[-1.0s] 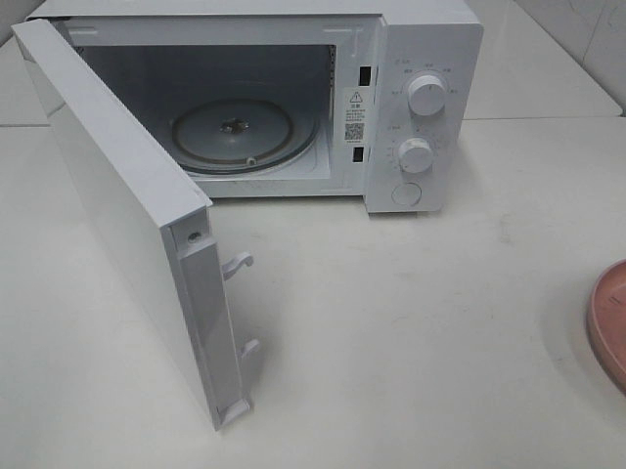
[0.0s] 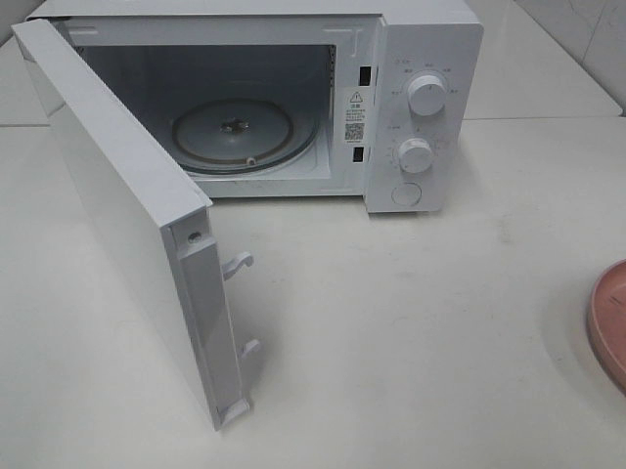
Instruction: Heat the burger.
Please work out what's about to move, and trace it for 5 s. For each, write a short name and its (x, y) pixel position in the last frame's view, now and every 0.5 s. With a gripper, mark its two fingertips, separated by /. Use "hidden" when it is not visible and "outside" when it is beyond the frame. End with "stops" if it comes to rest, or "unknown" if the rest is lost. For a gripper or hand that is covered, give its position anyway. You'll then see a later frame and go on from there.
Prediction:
white microwave door: (139, 215) (139, 215) (139, 215) (139, 215) (139, 215) (139, 215) (139, 215) (164, 195) (205, 150) (213, 122) (212, 120)
black robot gripper: outside outside outside outside outside outside outside (85, 172)/(87, 186) (163, 148)/(165, 162) (235, 129)/(236, 143) (274, 123)/(274, 137)

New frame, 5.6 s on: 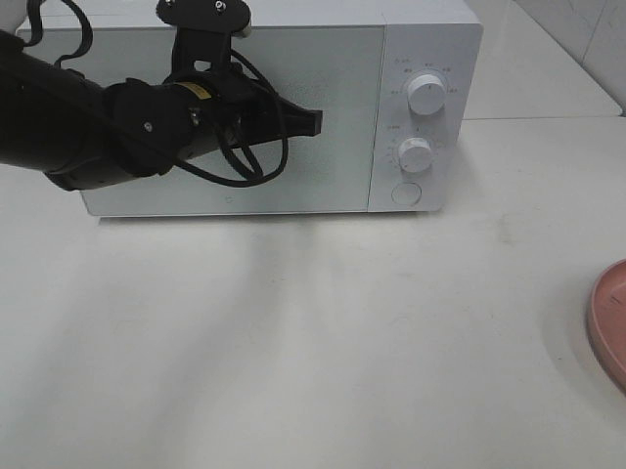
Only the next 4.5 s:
black robot gripper: (321, 115)/(320, 129) (321, 147)/(318, 162) (300, 241)/(293, 257) (202, 266)/(190, 283) outside outside outside outside outside outside

